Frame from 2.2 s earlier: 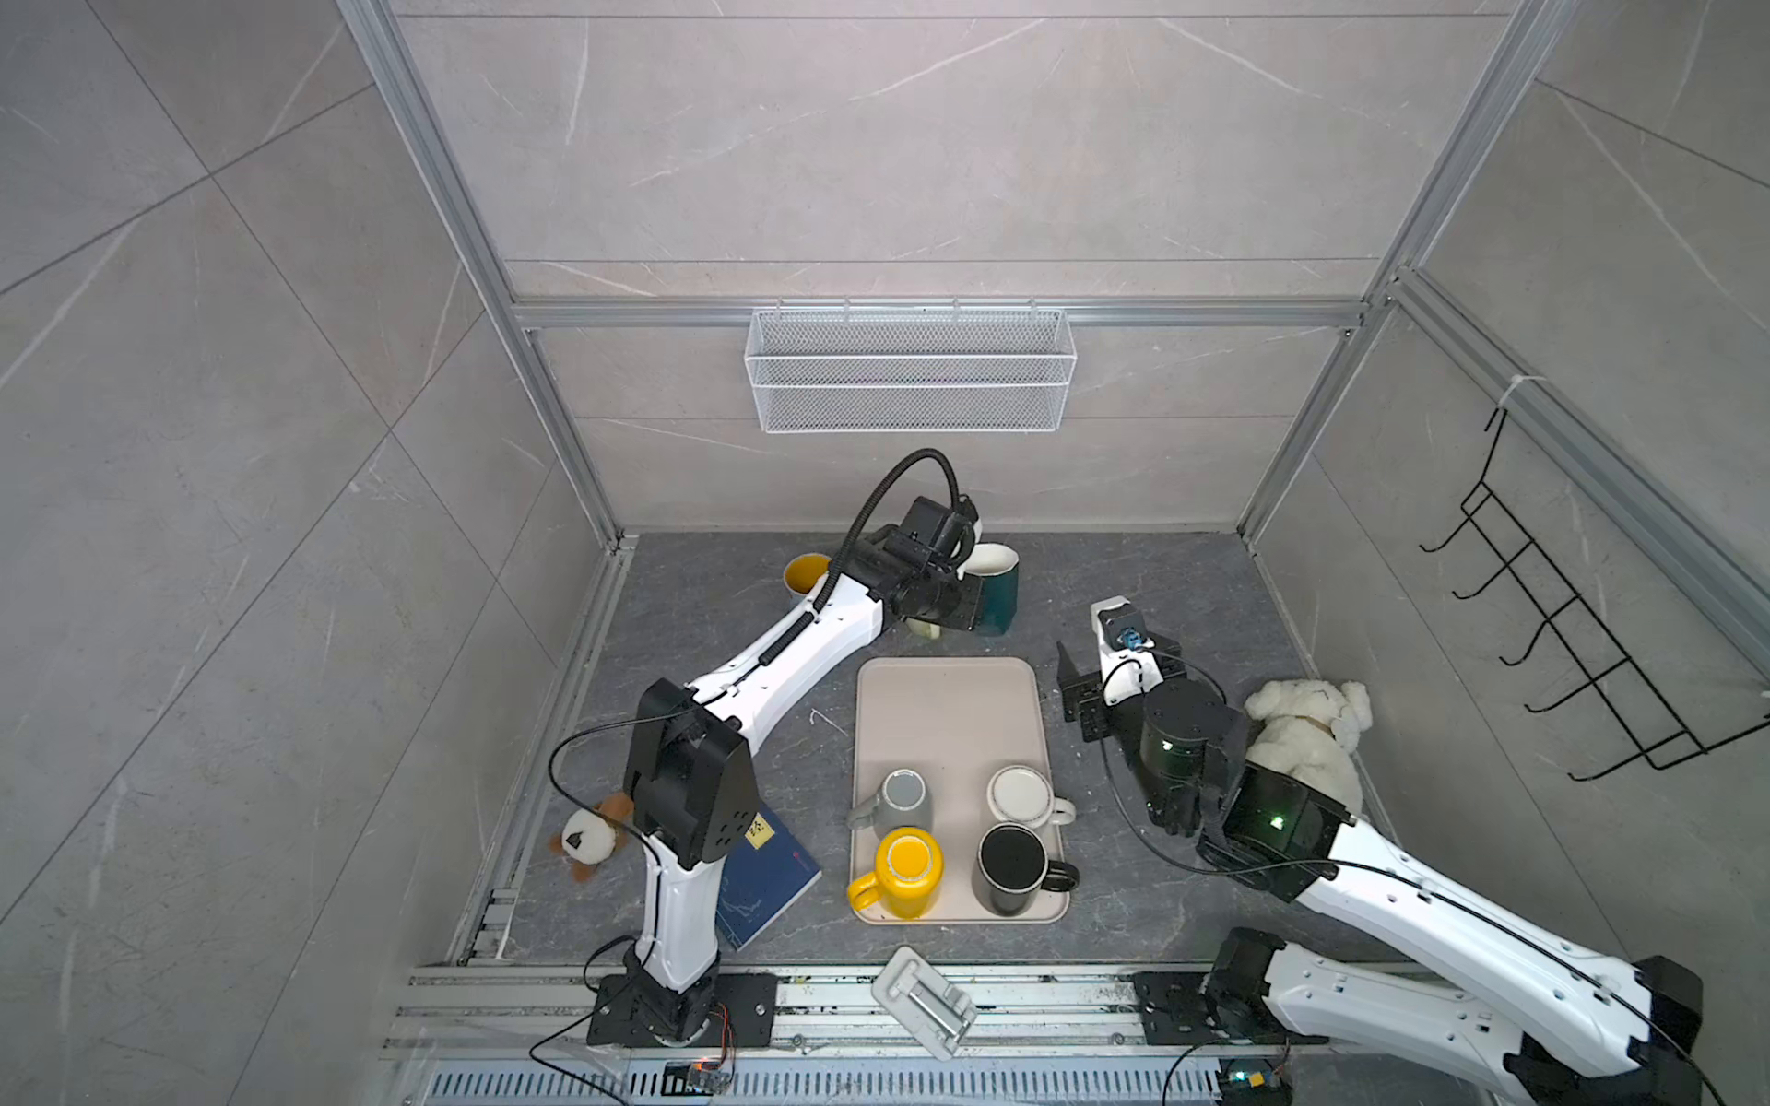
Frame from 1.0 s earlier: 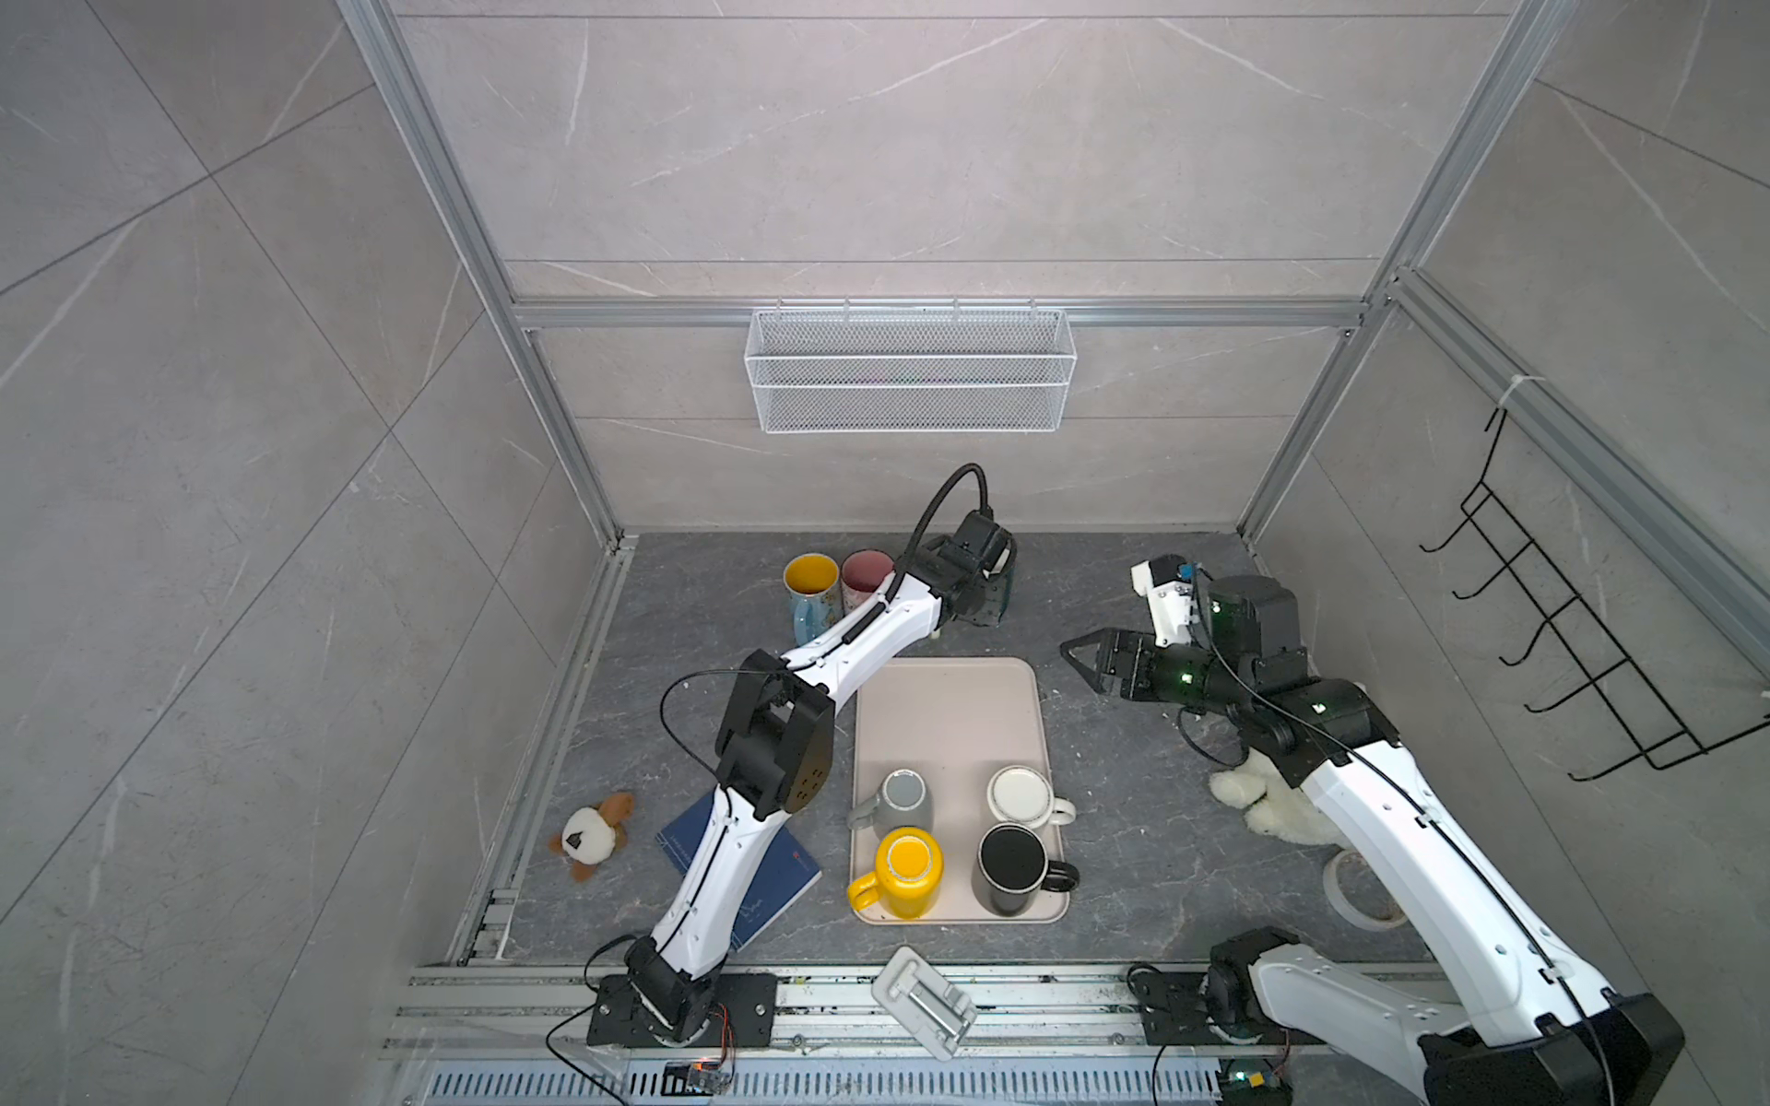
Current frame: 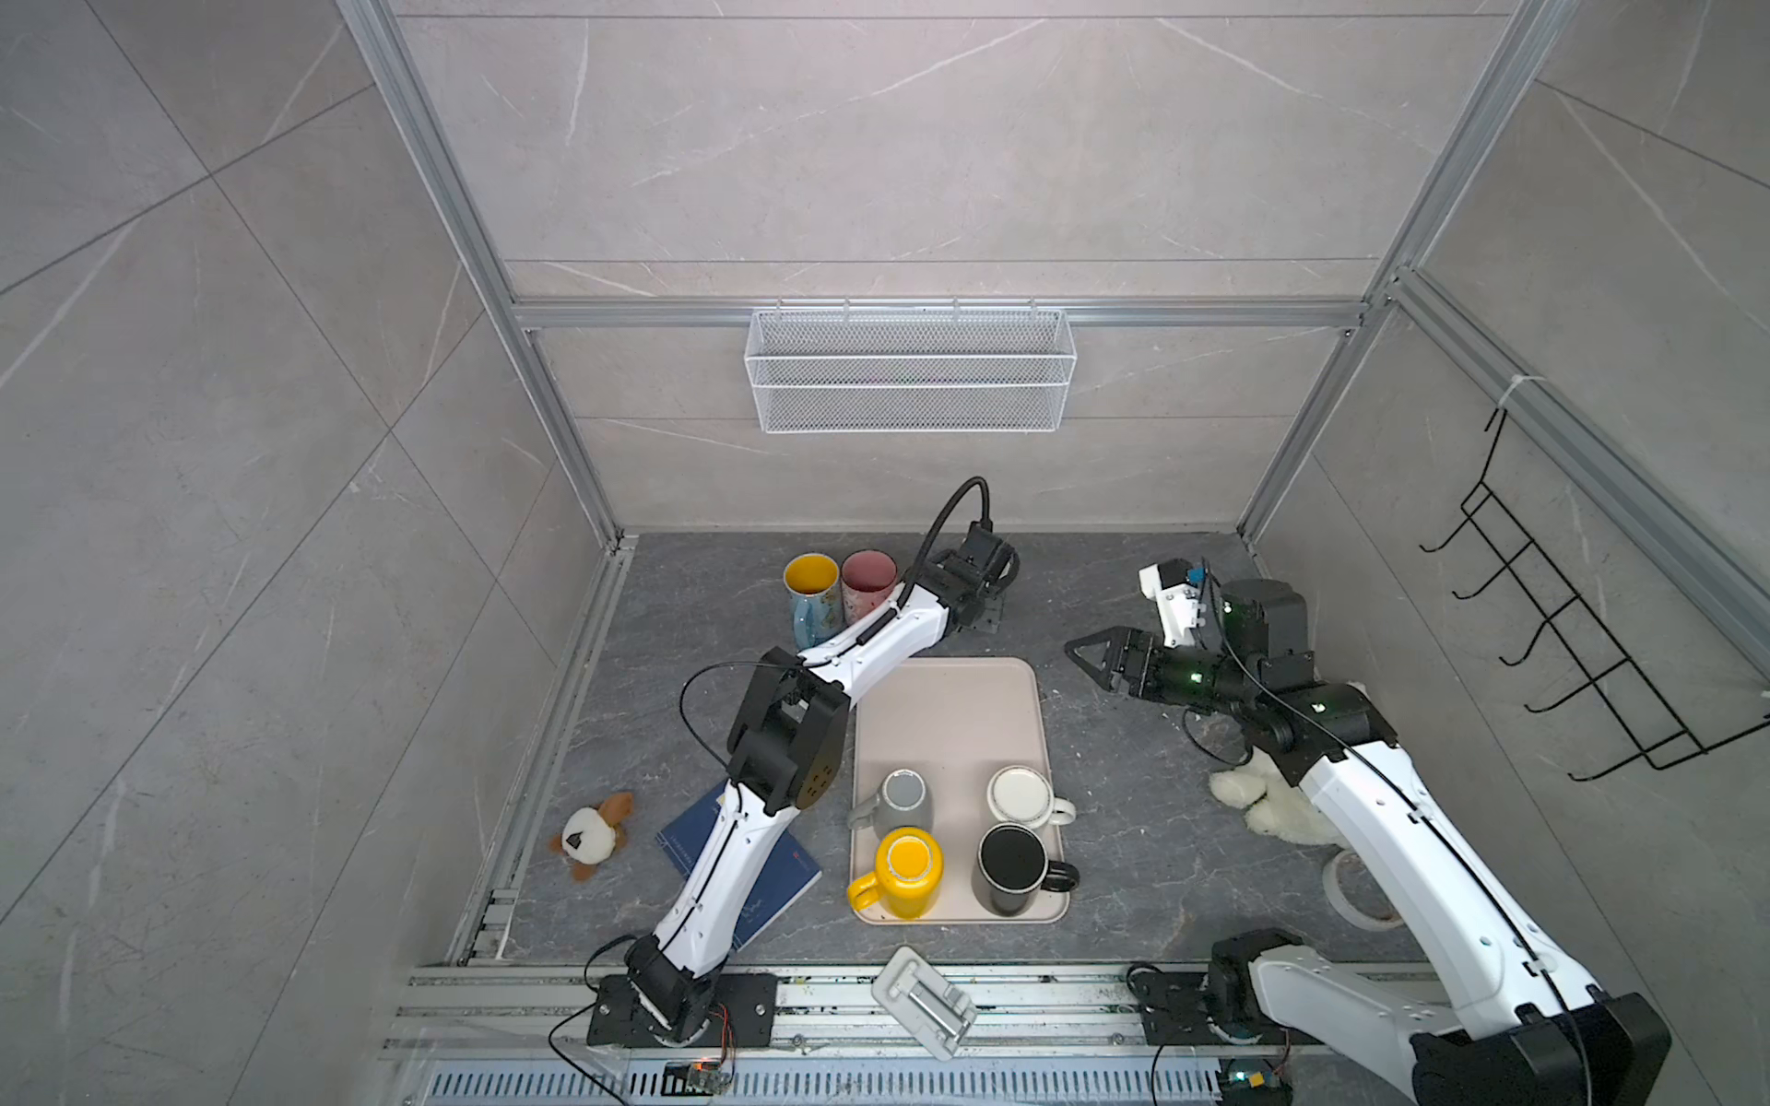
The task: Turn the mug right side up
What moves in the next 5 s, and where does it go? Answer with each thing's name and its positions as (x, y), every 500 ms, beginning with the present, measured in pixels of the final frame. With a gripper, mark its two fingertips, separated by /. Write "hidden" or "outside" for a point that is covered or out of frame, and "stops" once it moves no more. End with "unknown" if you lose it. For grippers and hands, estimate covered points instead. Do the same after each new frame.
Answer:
robot's left gripper: (967, 604)/(977, 606) (967, 612)/(977, 613) (967, 618)/(976, 620) (959, 628)/(979, 632) (965, 629)/(995, 635) (996, 643)/(1031, 656) (903, 682)/(940, 685) (825, 792)/(847, 768) (844, 822)/(852, 795) (870, 815)/(874, 789) (877, 806)/(880, 787)
robot's right gripper: (1067, 648)/(1103, 657) (1067, 650)/(1102, 659) (1065, 649)/(1100, 659) (1064, 651)/(1099, 662) (1062, 653)/(1097, 664) (1054, 662)/(1086, 675) (1033, 669)/(1063, 683) (1017, 677)/(1047, 691) stops

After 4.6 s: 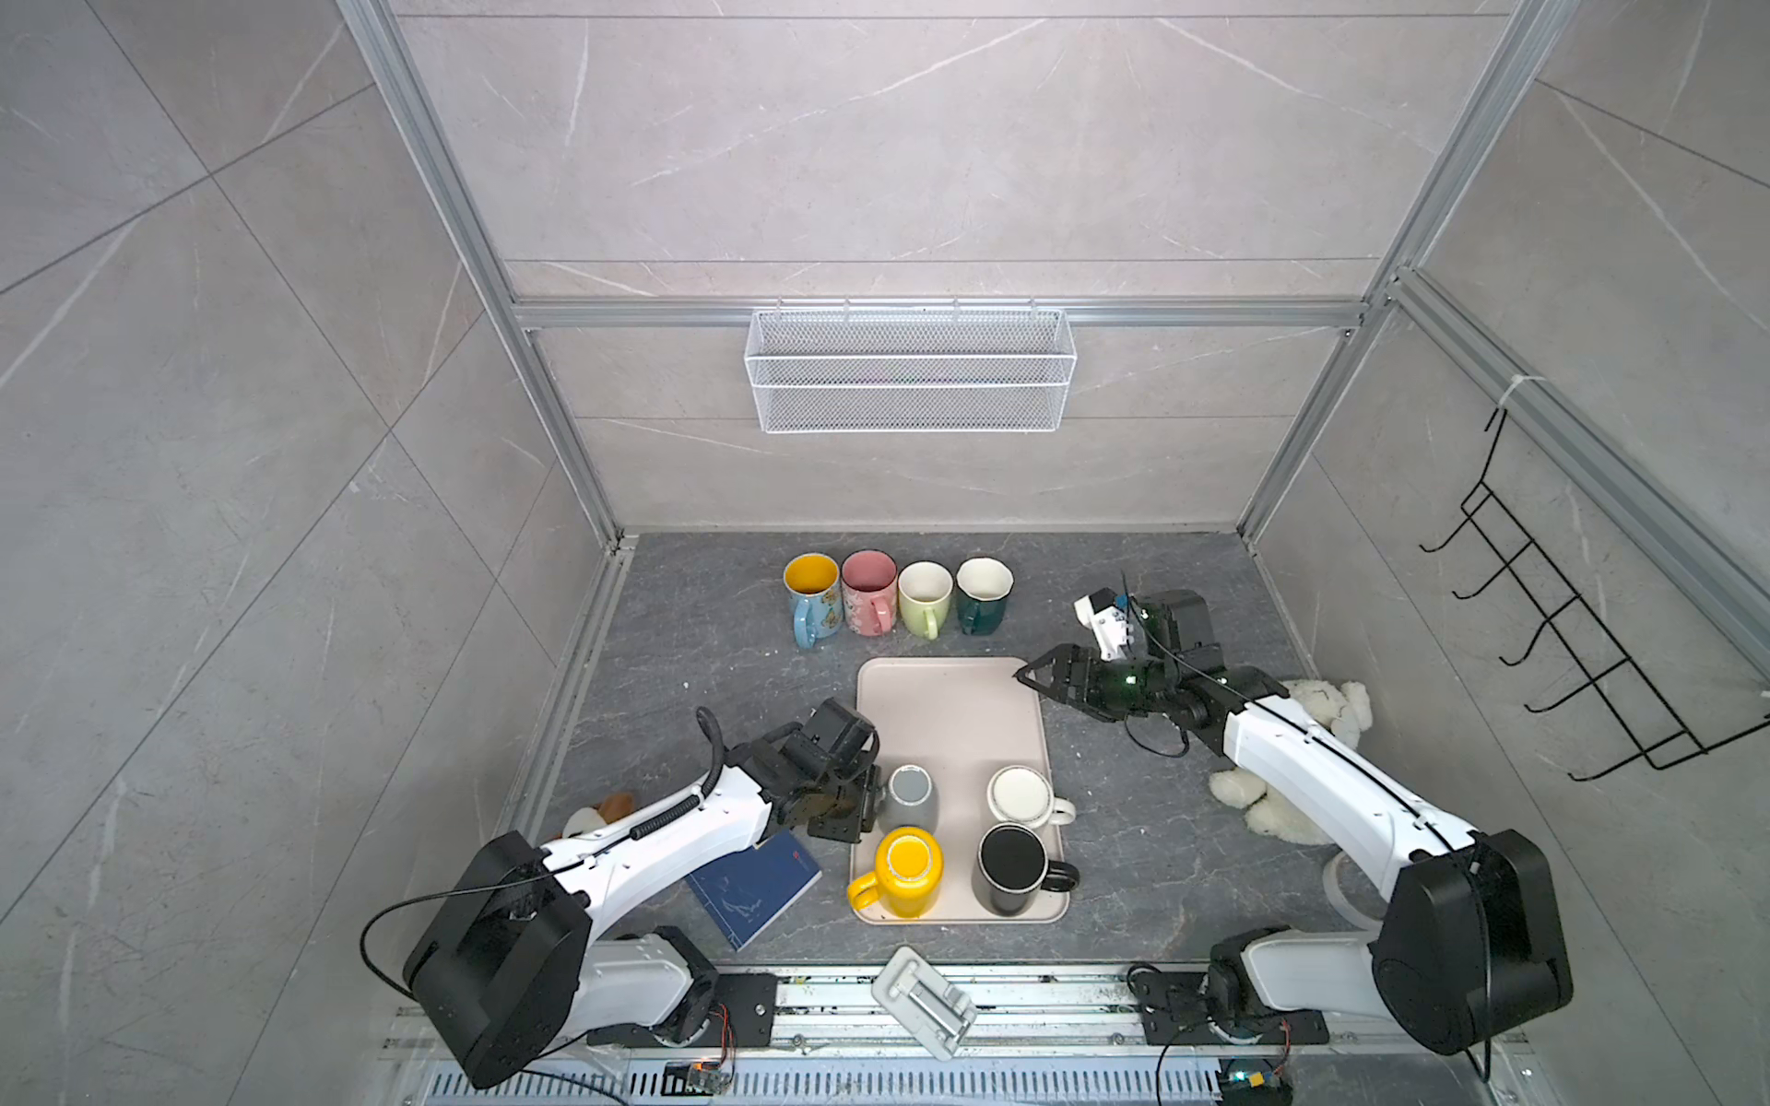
grey mug: (904, 799) (907, 802) (905, 803) (888, 784) (877, 752) (884, 713) (915, 672) (961, 641) (988, 640) stops
robot's left gripper: (874, 814)/(877, 789) (877, 803)/(879, 786) (880, 786)/(881, 776) (878, 755)/(879, 747) (878, 718)/(880, 714) (911, 665)/(915, 663) (962, 658)/(967, 660) (1005, 649)/(1009, 652) (1031, 659)/(1033, 663) stops
robot's right gripper: (1019, 675)/(1050, 690) (1019, 675)/(1050, 690) (1019, 677)/(1050, 692) (1019, 679)/(1051, 694) (1020, 683)/(1053, 698) (1022, 683)/(1055, 698) (1025, 670)/(1058, 681) (1028, 629)/(1062, 631) (1024, 633)/(1053, 625) (1026, 657)/(1047, 644) (1026, 662)/(1041, 651)

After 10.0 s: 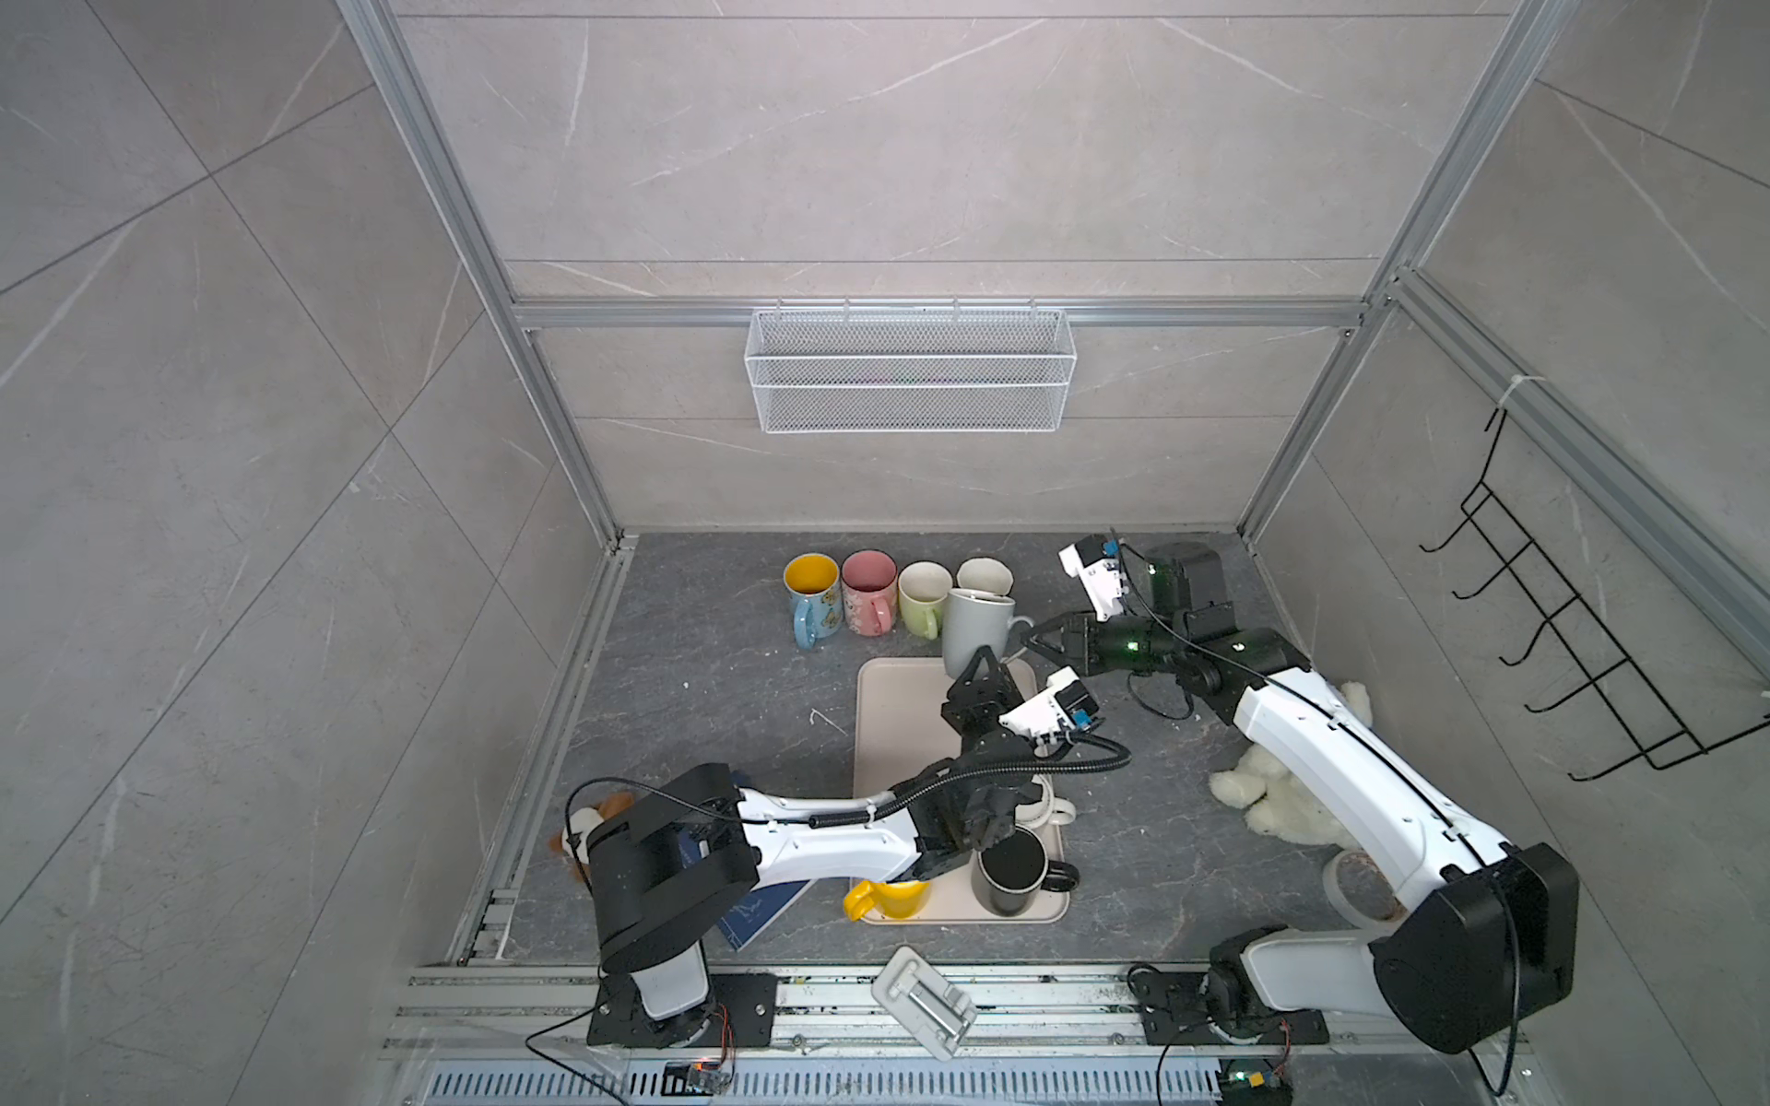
grey mug: (979, 633) (982, 636) (984, 638) (979, 639) (972, 638) (969, 634) (972, 627) (976, 622) (983, 619) (1000, 619) (1028, 627)
robot's left gripper: (988, 647)/(1002, 665) (986, 646)/(1001, 665) (982, 649)/(996, 668) (975, 654)/(990, 673) (968, 653)/(988, 676) (973, 657)/(995, 683) (973, 655)/(998, 685) (967, 657)/(994, 688) (952, 663)/(981, 694) (931, 657)/(973, 690) (883, 641)/(934, 664)
robot's right gripper: (1021, 639)/(1027, 638) (1024, 639)/(1030, 638) (1026, 642)/(1032, 642) (1021, 647)/(1027, 648) (1012, 642)/(1017, 644) (1008, 636)/(1013, 638) (1010, 630)/(1015, 632) (1015, 626)/(1021, 628) (1021, 619)/(1028, 621) (1035, 621)/(1042, 623) (1064, 634)/(1073, 635)

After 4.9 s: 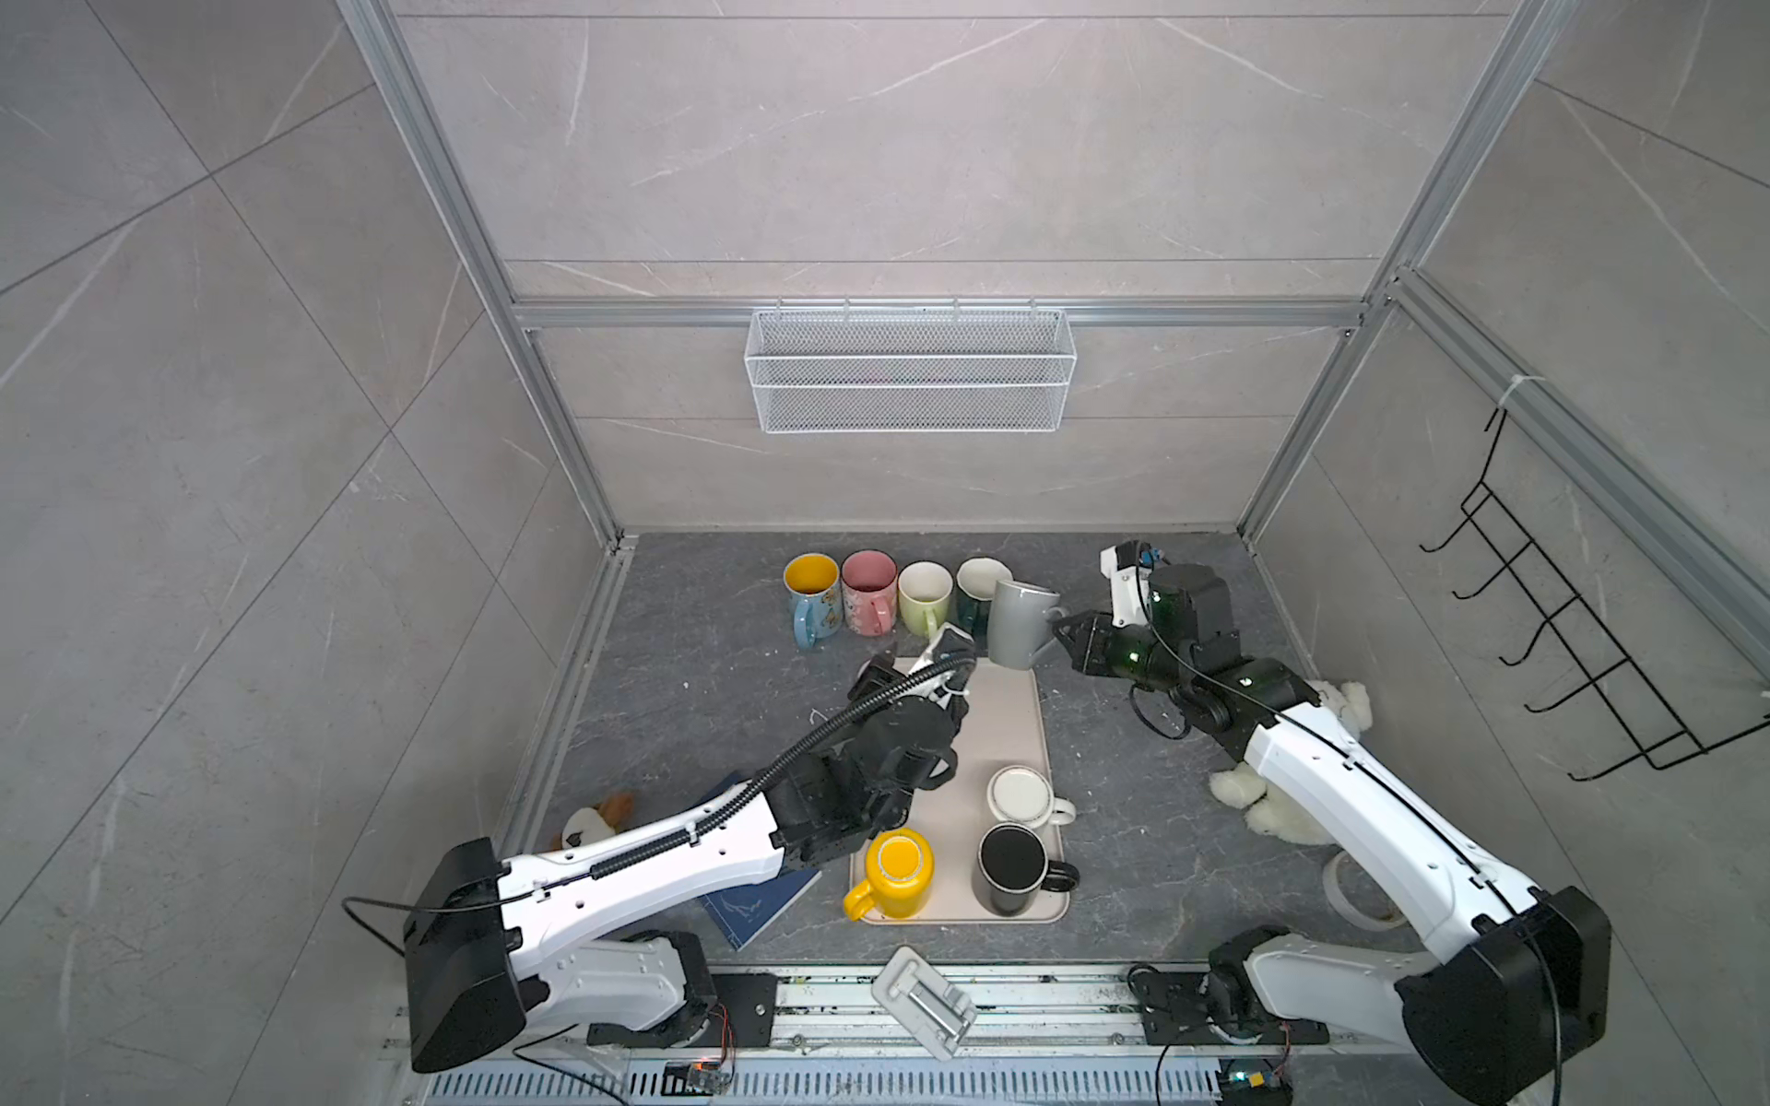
robot's left gripper: (894, 646)/(944, 673) (880, 641)/(932, 660) (877, 642)/(928, 660) (872, 640)/(924, 658) stops

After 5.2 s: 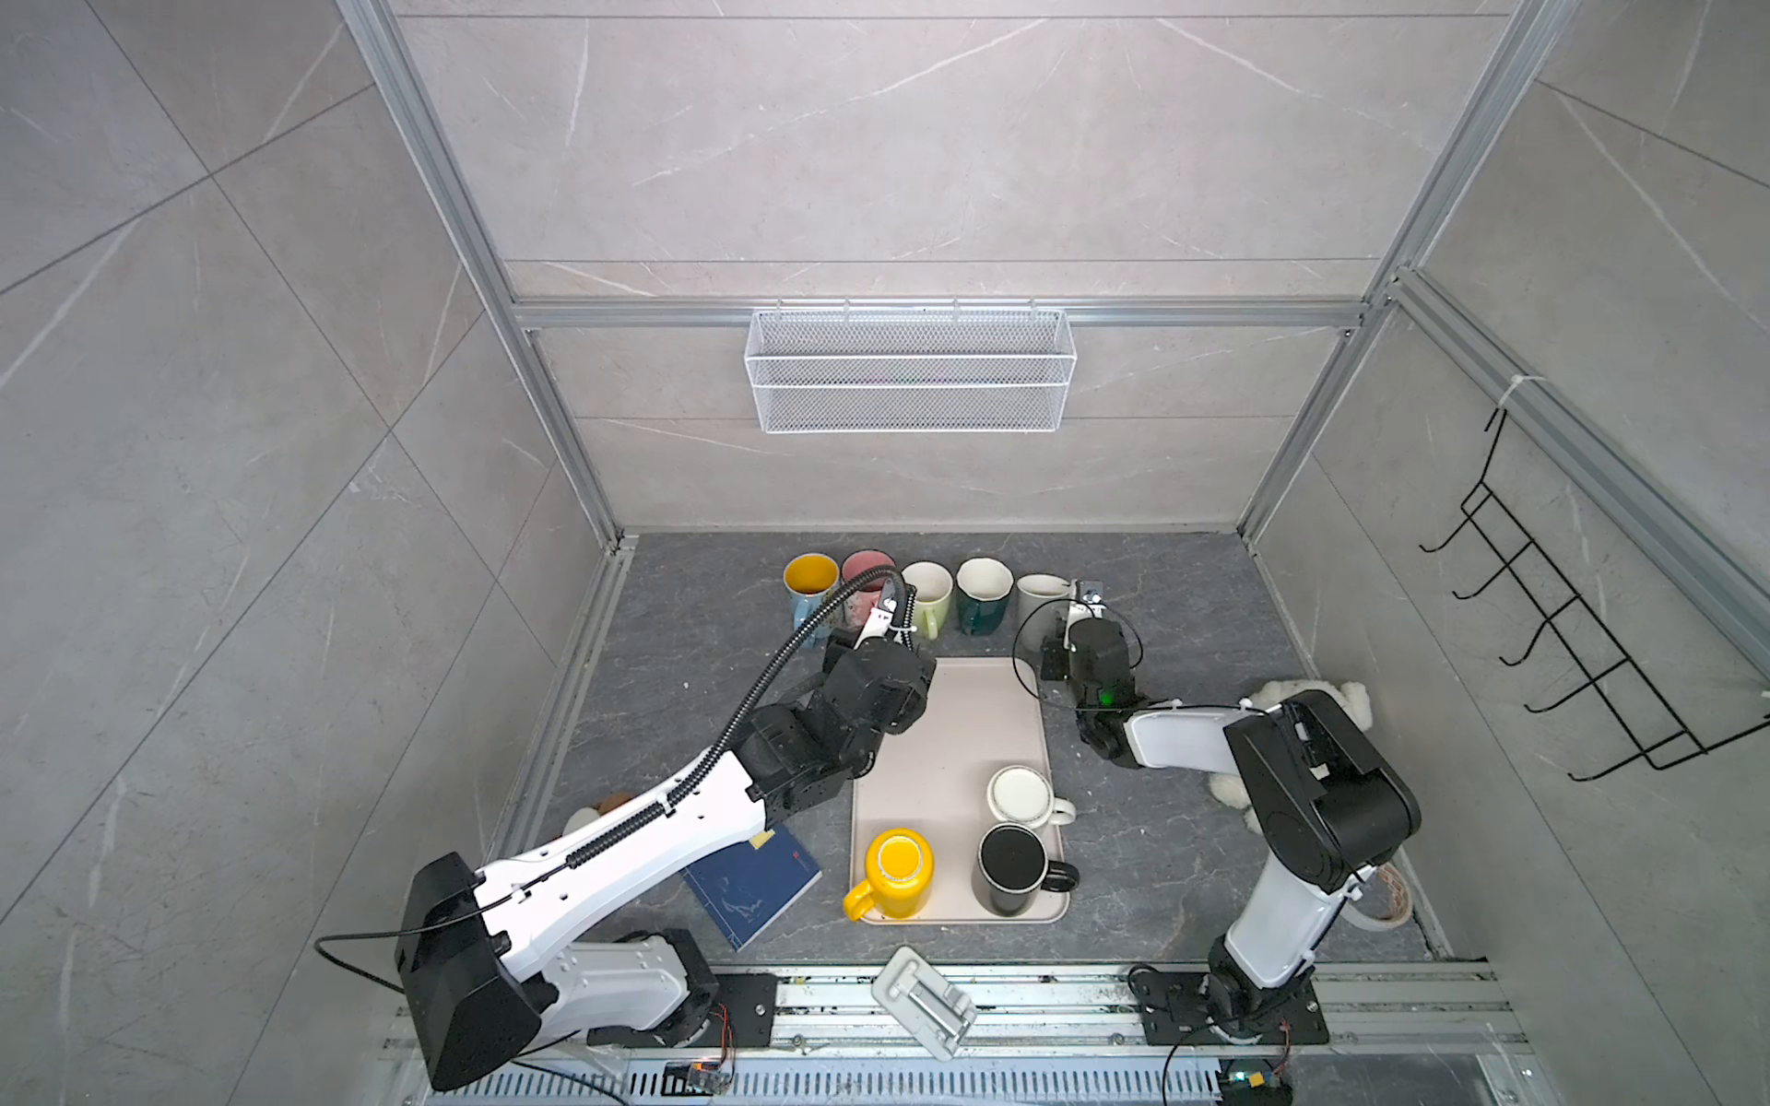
robot's left gripper: (863, 630)/(917, 647) (865, 632)/(918, 649) (860, 641)/(913, 659) (859, 645)/(912, 662) (858, 645)/(911, 662) (859, 643)/(913, 660) (847, 648)/(901, 659) (836, 664)/(891, 671) (830, 671)/(885, 676) (817, 677)/(872, 680) (810, 680)/(866, 680)
robot's right gripper: (1059, 623)/(1070, 624) (1062, 631)/(1077, 632) (1059, 644)/(1077, 645) (1049, 635)/(1066, 636) (1039, 631)/(1060, 632) (1036, 625)/(1075, 627) (1022, 645)/(1054, 654) (1038, 682)/(1068, 707) (1066, 758)/(1094, 792) (1068, 771)/(1089, 808) (1065, 787)/(1084, 827)

